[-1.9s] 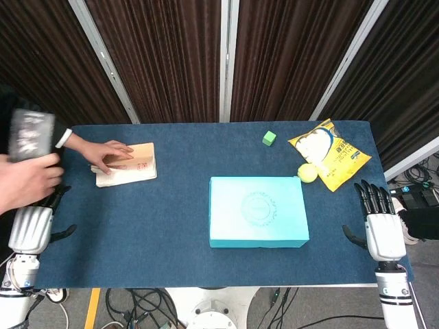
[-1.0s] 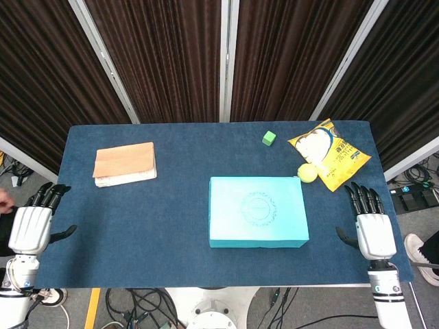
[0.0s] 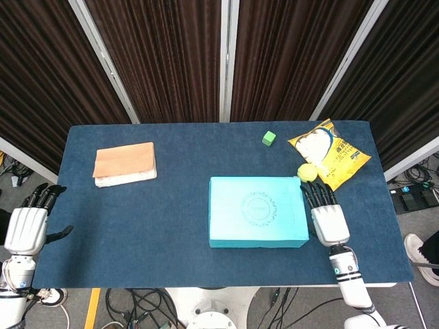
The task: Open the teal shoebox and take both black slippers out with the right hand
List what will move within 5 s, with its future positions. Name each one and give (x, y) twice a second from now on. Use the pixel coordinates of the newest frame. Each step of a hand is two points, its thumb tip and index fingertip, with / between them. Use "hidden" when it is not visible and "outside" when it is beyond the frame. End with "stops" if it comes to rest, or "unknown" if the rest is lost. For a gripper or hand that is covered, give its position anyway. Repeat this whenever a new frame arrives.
teal shoebox: (259, 212) (242, 209) (236, 207) (236, 207) (236, 207) (234, 207) (231, 206) (229, 207) (229, 206) (241, 193) (257, 178)
black slipper: hidden hidden hidden hidden hidden hidden hidden hidden hidden (237, 199) (246, 193)
black slipper: hidden hidden hidden hidden hidden hidden hidden hidden hidden (235, 217) (246, 210)
left robot hand: (73, 227)/(67, 188) (74, 228)/(69, 188) (75, 228)/(69, 189) (77, 228)/(73, 188) (77, 227)/(73, 188) (77, 227)/(73, 188) (78, 226)/(74, 188) (79, 227)/(76, 188) (81, 227)/(77, 188) stops
right robot hand: (307, 225)/(301, 186) (288, 228)/(279, 192) (281, 229)/(270, 196) (296, 221)/(286, 188) (287, 218)/(275, 187) (280, 216)/(268, 186) (279, 215)/(267, 185) (279, 213)/(269, 190) (283, 213)/(276, 194) (291, 201)/(295, 185) (311, 179)/(323, 163)

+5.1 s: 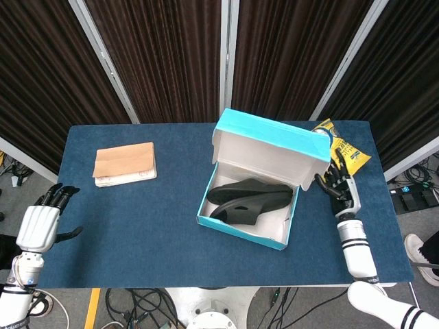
teal shoebox: (259, 176) (256, 175) (255, 175) (254, 175) (254, 175) (254, 175) (254, 175) (254, 175) (257, 178) (254, 178) (257, 186)
black slipper: (249, 208) (250, 210) (250, 210) (250, 210) (250, 210) (251, 214) (251, 216) (251, 216) (248, 216) (238, 208) (243, 218)
yellow tennis ball: hidden (307, 173) (307, 173) (307, 173) (307, 173) (307, 173) (307, 173) (307, 173) (307, 173) (313, 181) (314, 182)
left robot hand: (82, 228)/(80, 189) (84, 228)/(81, 189) (81, 227)/(78, 188) (76, 227)/(72, 188) (71, 227)/(66, 188) (69, 227)/(64, 189) stops
right robot hand: (316, 175)/(328, 159) (340, 173)/(366, 148) (292, 187)/(289, 161) (252, 195)/(240, 166) (237, 202)/(226, 175) (236, 202)/(225, 176) (237, 204)/(225, 182) (238, 205)/(229, 187) (237, 202)/(229, 183) (239, 193)/(230, 173) (238, 202)/(229, 186)

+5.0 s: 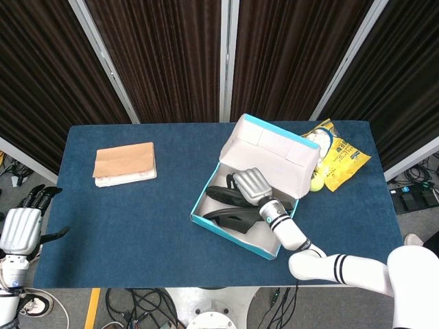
black slipper: (248, 197) (248, 202) (243, 192) (258, 181) (308, 193) (342, 213) (346, 219) (337, 217) (330, 223) (327, 234) (326, 247)
left robot hand: (69, 228)/(62, 189) (70, 227)/(63, 188) (71, 227)/(65, 188) (73, 226)/(67, 188) (76, 226)/(71, 188) (81, 228)/(78, 189) (83, 229)/(81, 190) (82, 229)/(80, 191) (81, 229)/(78, 191) (78, 229)/(75, 190) (74, 228)/(70, 189)
right robot hand: (238, 202)/(229, 186) (236, 207)/(225, 192) (235, 197)/(223, 180) (255, 188)/(241, 168) (306, 201)/(295, 179) (346, 219)/(338, 199) (351, 222)/(344, 203) (344, 216)/(336, 190) (324, 210)/(314, 173) (284, 211)/(270, 174) (240, 219)/(224, 192)

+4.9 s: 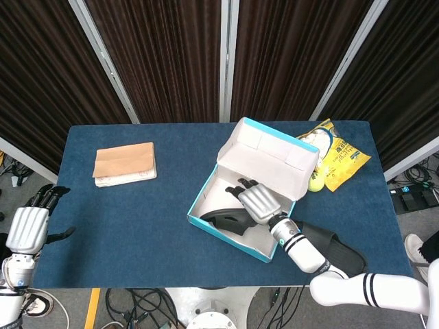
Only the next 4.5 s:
black slipper: (242, 219) (242, 219) (242, 219) (236, 210) (217, 188) (191, 174) (167, 175) (156, 179) stops
left robot hand: (75, 228)/(70, 189) (73, 228)/(68, 189) (71, 228)/(66, 190) (71, 228)/(66, 190) (70, 228)/(65, 189) (65, 226)/(59, 187) (58, 226)/(50, 187) (58, 227)/(50, 188) (60, 227)/(52, 188) (63, 225)/(56, 186)
right robot hand: (241, 218)/(226, 190) (235, 225)/(219, 199) (233, 224)/(226, 208) (229, 216)/(222, 198) (214, 197)/(204, 177) (185, 182)/(174, 164) (160, 182)/(148, 167) (150, 187)/(138, 165) (173, 180)/(154, 150) (249, 172)/(229, 127)

